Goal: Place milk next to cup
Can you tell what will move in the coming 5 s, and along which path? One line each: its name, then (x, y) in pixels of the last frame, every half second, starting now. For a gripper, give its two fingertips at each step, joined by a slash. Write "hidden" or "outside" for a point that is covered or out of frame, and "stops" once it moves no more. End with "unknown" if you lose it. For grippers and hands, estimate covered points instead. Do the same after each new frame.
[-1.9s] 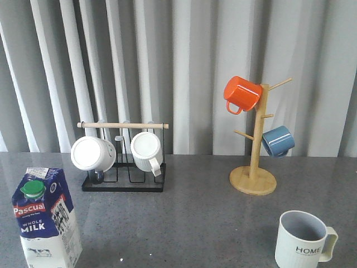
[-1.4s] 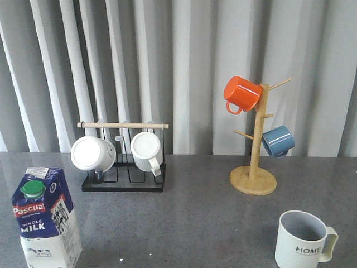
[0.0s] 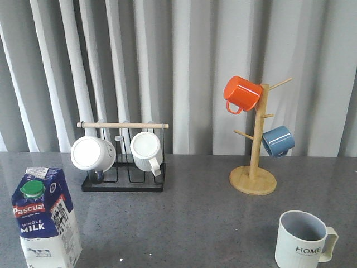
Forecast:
white HOME mug: (305, 241) (305, 241) (305, 241) (305, 241) (305, 241) (305, 241) (305, 241) (308, 239) (264, 236) (210, 233) (200, 234)
right gripper: outside outside outside outside (341, 256)/(356, 252) (334, 247)/(356, 245) (327, 243)/(342, 244) (331, 241)/(340, 241) (286, 239)/(293, 238) (230, 238)/(237, 236) (220, 240)/(227, 239)

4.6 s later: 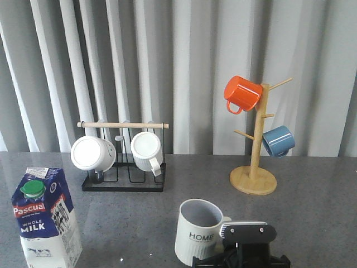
right gripper: (221, 237)/(228, 236) (220, 241)/(227, 239) (219, 244)/(226, 243) (217, 248)/(227, 246) (216, 253)/(235, 248) (248, 247)/(268, 242) (284, 247)/(302, 242) (324, 259)/(336, 255) (349, 266)/(356, 263) outside (315, 264)/(331, 261)

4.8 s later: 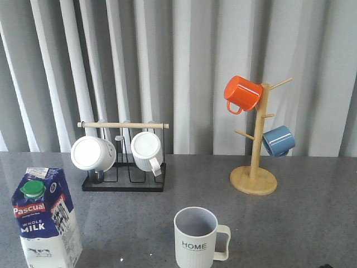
blue and white milk carton: (47, 220) (47, 220) (47, 220) (47, 220) (47, 220) (47, 220) (47, 220) (49, 220) (54, 218) (59, 217) (84, 208)
left gripper: outside outside outside outside outside (6, 179)/(48, 171) (12, 187)/(56, 181) (20, 199)/(65, 195) (21, 199)/(57, 195) (26, 197)/(61, 193) (49, 189)/(86, 185)
right gripper: (308, 267)/(327, 265) (325, 259)/(339, 256) (341, 249)/(350, 247) (350, 244)/(356, 241) stops

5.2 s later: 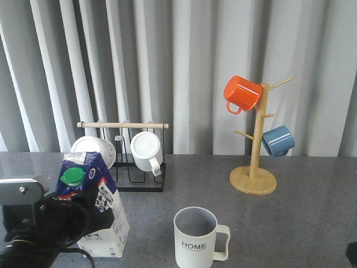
blue and white milk carton: (94, 205) (128, 208) (138, 216) (143, 219) (146, 220) stops
left gripper: (59, 186)/(95, 182) (101, 186)/(136, 184) (113, 194)/(150, 192) (119, 199)/(154, 196) (121, 199)/(157, 197) (121, 199)/(157, 197) (124, 200)/(160, 198) (123, 201)/(165, 199) (115, 194)/(174, 193) (113, 167)/(169, 166) (83, 118)/(134, 111)

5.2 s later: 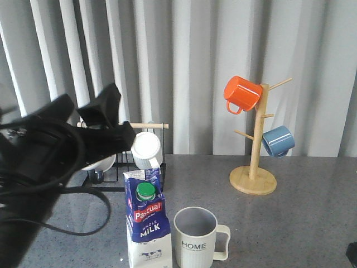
left gripper: (66, 94)/(113, 84) (36, 105)/(79, 95) (6, 115)/(44, 107) (0, 120)/(41, 112) (0, 124)/(47, 117) (0, 128)/(52, 121) (0, 164)/(36, 157) (0, 193)/(23, 186) outside outside outside

